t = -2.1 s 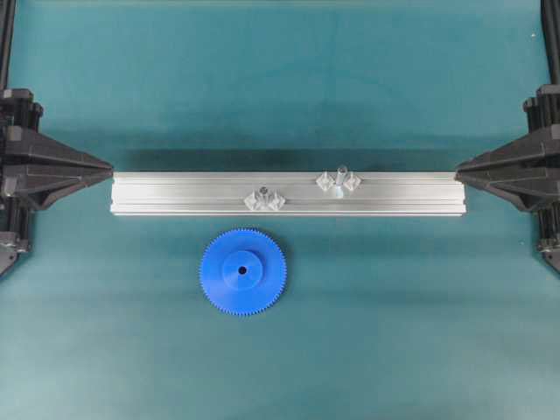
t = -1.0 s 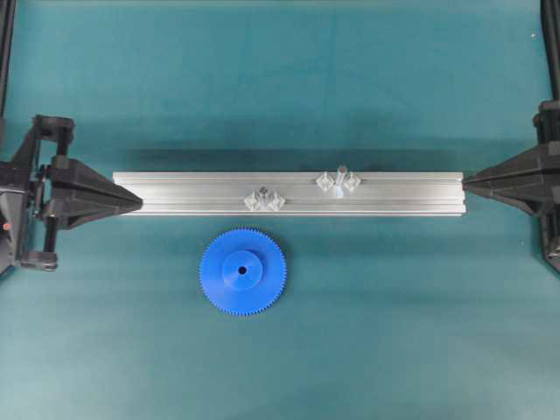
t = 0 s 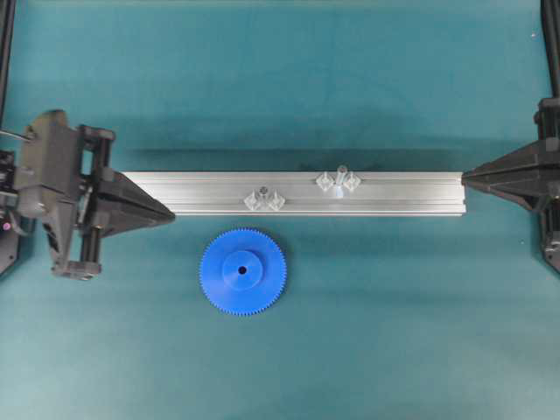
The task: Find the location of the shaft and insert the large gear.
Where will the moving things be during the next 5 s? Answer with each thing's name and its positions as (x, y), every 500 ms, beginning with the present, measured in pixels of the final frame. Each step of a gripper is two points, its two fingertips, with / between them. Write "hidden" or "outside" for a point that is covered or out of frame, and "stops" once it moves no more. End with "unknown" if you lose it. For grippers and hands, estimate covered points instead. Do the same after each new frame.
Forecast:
robot's left gripper: (166, 215)/(166, 219) (191, 234)/(190, 238) (213, 245)/(212, 249) (232, 255)/(232, 259) (244, 265)/(244, 269) (251, 267)/(251, 271) (253, 269)/(252, 272) (252, 269)/(251, 272) (254, 265)/(252, 277) (259, 245)/(250, 299) (261, 247)/(253, 301)

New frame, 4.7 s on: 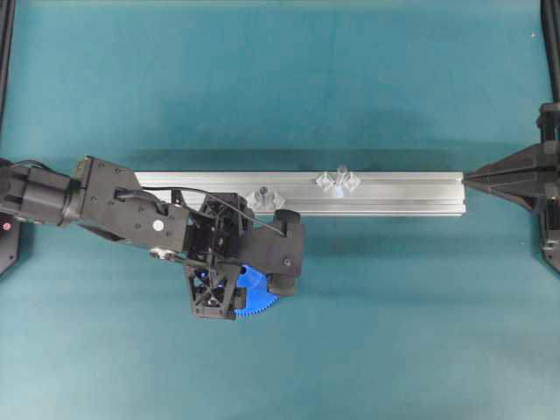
large blue gear: (242, 271) (242, 271) (242, 271) (242, 271) (242, 271) (242, 271) (238, 270) (247, 269) (261, 252) (279, 226) (297, 201)
robot's left gripper: (258, 245)/(250, 300) (261, 247)/(253, 301) (258, 248)/(251, 301) (258, 252)/(254, 298) (257, 254)/(253, 297) (257, 254)/(253, 297) (252, 252)/(247, 296) (267, 248)/(259, 294) (279, 222)/(272, 270) (298, 191)/(290, 241) (315, 165)/(305, 215)

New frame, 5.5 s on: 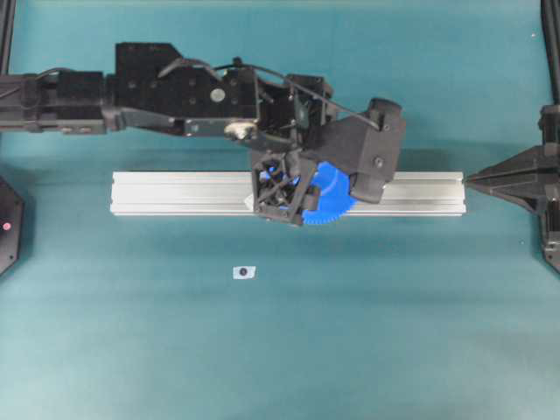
large blue gear: (312, 178) (323, 172) (334, 166) (341, 163) (343, 167) (348, 169) (345, 166) stops
robot's left gripper: (330, 144)/(318, 194) (349, 136)/(338, 185) (358, 128)/(347, 177) (356, 138)/(346, 185) (357, 144)/(347, 190) (367, 145)/(357, 190) (358, 135)/(350, 179) (359, 131)/(352, 175) (359, 130)/(353, 175) (357, 131)/(352, 176) (357, 133)/(350, 182)

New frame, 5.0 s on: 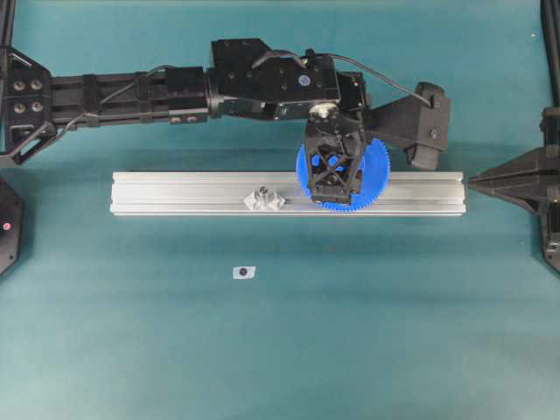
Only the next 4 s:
large blue gear: (343, 165) (340, 175) stops
robot's left gripper: (357, 133)/(350, 182) (371, 122)/(363, 177) (365, 130)/(356, 184) (363, 136)/(354, 190) (365, 135)/(355, 190) (368, 131)/(360, 187) stops

